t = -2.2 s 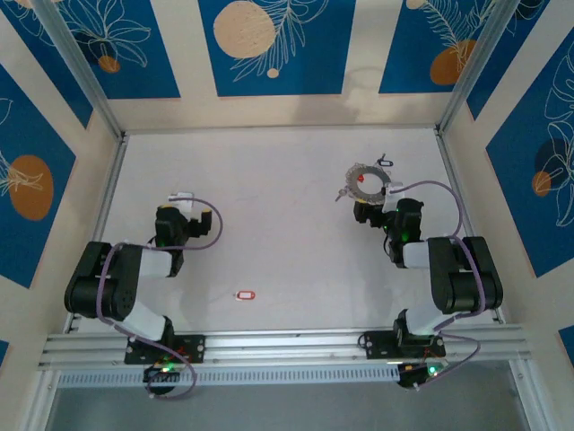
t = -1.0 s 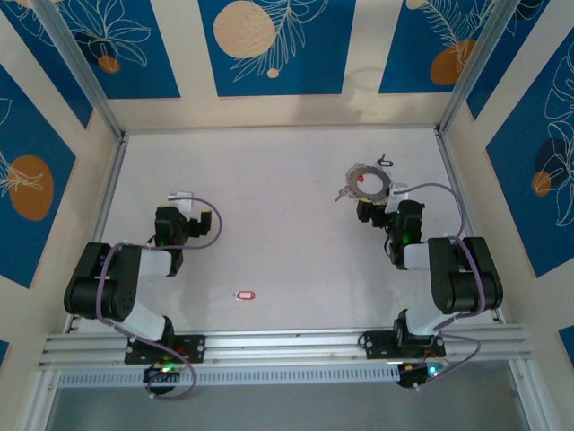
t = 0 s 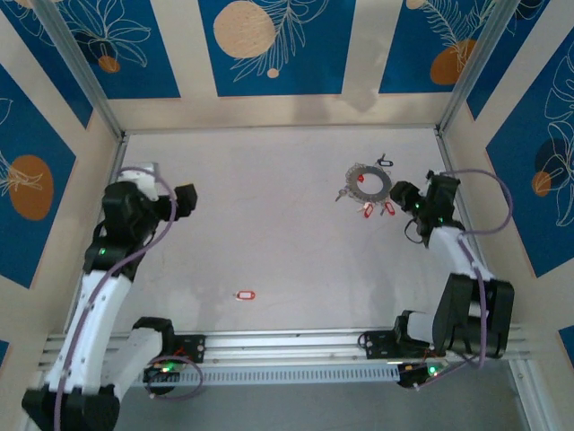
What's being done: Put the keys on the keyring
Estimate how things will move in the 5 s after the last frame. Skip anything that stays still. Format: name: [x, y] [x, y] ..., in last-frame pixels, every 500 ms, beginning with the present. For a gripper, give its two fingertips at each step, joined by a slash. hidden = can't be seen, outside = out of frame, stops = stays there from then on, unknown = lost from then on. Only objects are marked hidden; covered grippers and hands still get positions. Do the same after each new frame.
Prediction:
metal keyring disc with tagged keys: [368, 185] [368, 185] [368, 185] [368, 185] [368, 185] [368, 185] [367, 185] [358, 193] [350, 201] stops
robot's left gripper: [153, 189]/[188, 186] [167, 204]/[199, 201] [167, 208]/[199, 204] stops
robot's right gripper: [396, 188]/[410, 198] [372, 189]/[386, 194] [357, 201]/[370, 204] [368, 212]/[374, 213] [342, 230]/[348, 231] [369, 205]/[383, 209] [364, 206]/[373, 208] [341, 216]/[345, 216] [287, 229]/[293, 227] [340, 207]/[353, 208] [324, 209]/[339, 210]

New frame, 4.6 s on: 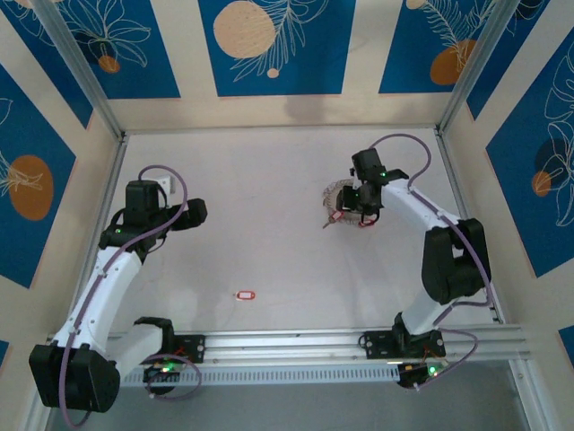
robot's right gripper: [341, 206]/[354, 208] [323, 210]/[337, 211] [304, 217]/[318, 219] [330, 209]/[341, 211] [339, 212]/[350, 214] [342, 216]/[349, 215] [346, 218]/[351, 218] [339, 217]/[347, 216] [342, 220]/[350, 219] [347, 217]/[354, 216] [351, 217]/[356, 216]

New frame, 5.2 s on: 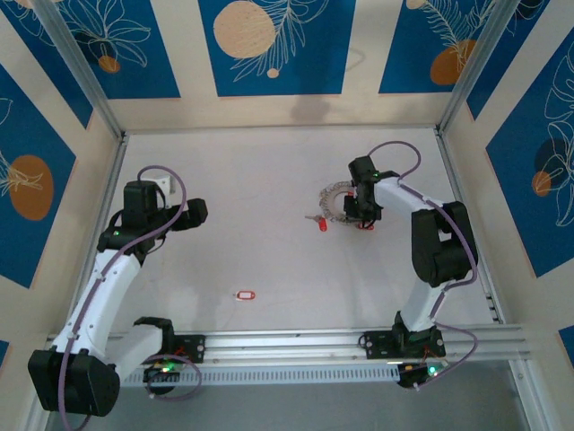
metal keyring disc with tagged keys: [343, 204] [343, 204] [343, 204] [343, 203] [343, 203] [343, 203] [341, 205] [330, 214] [309, 238] [291, 239] [277, 263]
robot's left gripper: [169, 212]/[200, 206] [169, 212]/[200, 206] [169, 212]/[200, 206] [169, 212]/[200, 206] [169, 212]/[200, 206] [169, 212]/[200, 206] [170, 212]/[201, 206] [192, 200]/[217, 202] [233, 201]/[249, 222] [262, 219]/[268, 237] [267, 228]/[269, 247]
robot's right gripper: [353, 217]/[357, 218] [350, 219]/[353, 219] [350, 219]/[354, 219] [350, 220]/[355, 221] [349, 220]/[353, 221] [348, 218]/[349, 219] [348, 217]/[348, 217] [332, 210]/[333, 210] [316, 212]/[316, 212] [291, 228]/[291, 227] [278, 241]/[278, 240]

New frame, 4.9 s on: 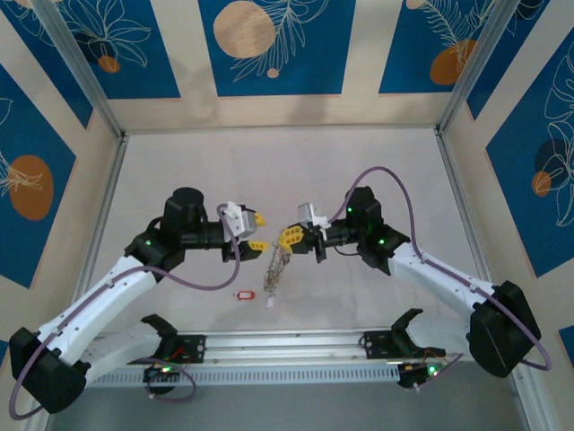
metal keyring disc with tagged keys: [278, 263] [272, 259] [272, 253] [269, 259] [266, 274] [264, 278] [266, 273] [268, 273] [269, 275] [268, 279] [267, 282]
robot's left gripper: [266, 225]/[269, 244] [269, 233]/[270, 246] [269, 243]/[269, 243] [266, 245]/[266, 245] [262, 259]/[262, 259] [262, 264]/[262, 264] [262, 262]/[262, 262] [264, 262]/[264, 262] [264, 262]/[264, 262] [260, 252]/[258, 270] [256, 257]/[254, 270]
robot's right gripper: [279, 241]/[279, 241] [273, 242]/[273, 242] [270, 241]/[270, 240] [277, 248]/[278, 235] [273, 256]/[273, 248] [269, 269]/[269, 265] [269, 267]/[269, 259] [270, 263]/[270, 255] [268, 262]/[268, 256] [268, 263]/[268, 262] [269, 267]/[269, 266]

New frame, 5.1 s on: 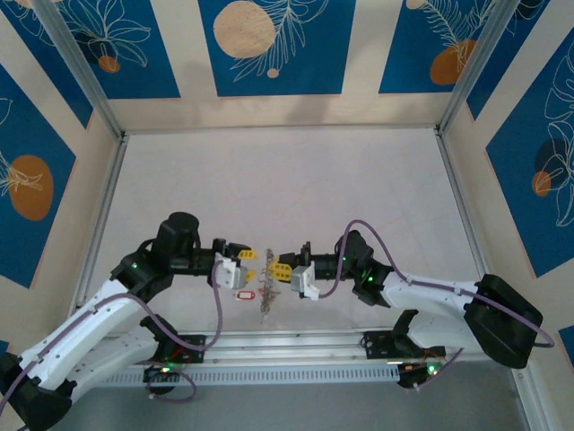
metal keyring disc with tagged keys: [267, 282] [264, 279] [263, 273] [263, 274] [262, 273] [261, 270] [271, 261] [284, 250] [291, 247] [294, 247] [297, 248]
robot's left gripper: [258, 258]/[256, 271] [261, 262]/[259, 271] [258, 261]/[258, 266] [259, 259]/[259, 262] [258, 262]/[258, 262] [256, 257]/[256, 257] [255, 256]/[255, 256] [256, 247]/[256, 261] [246, 239]/[258, 256] [213, 286]/[230, 282] [226, 298]/[237, 286]
robot's right gripper: [269, 268]/[269, 267] [264, 264]/[264, 263] [262, 262]/[262, 261] [261, 260]/[261, 259] [263, 263]/[263, 253] [262, 258]/[262, 252] [259, 254]/[259, 254] [277, 243]/[277, 242] [300, 229]/[300, 229] [303, 232]/[303, 231] [302, 234]/[303, 233]

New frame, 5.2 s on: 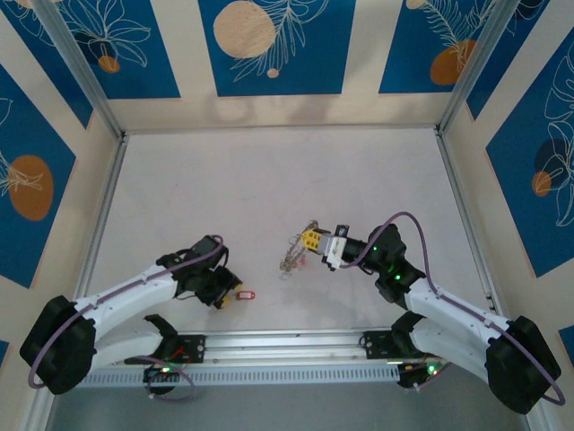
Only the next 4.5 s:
metal keyring disc with tagged keys: [298, 248] [297, 250] [298, 249] [299, 249] [299, 251] [297, 260] [291, 273] [284, 276] stops
red key tag: [245, 295] [245, 295] [242, 295] [240, 295] [244, 268] [264, 253] [271, 258] [273, 260] stops
robot's left gripper: [230, 299]/[238, 289] [235, 297]/[240, 292] [236, 299]/[239, 295] [233, 296]/[233, 296] [242, 260]/[242, 260] [262, 245]/[262, 245] [270, 257]/[270, 257] [276, 262]/[276, 262] [276, 260]/[276, 260] [278, 265]/[278, 265]
robot's right gripper: [302, 235]/[302, 234] [302, 235]/[302, 234] [302, 235]/[302, 234] [302, 235]/[303, 234] [303, 237]/[303, 236] [301, 243]/[301, 242] [292, 258]/[292, 257] [283, 264]/[283, 263] stops

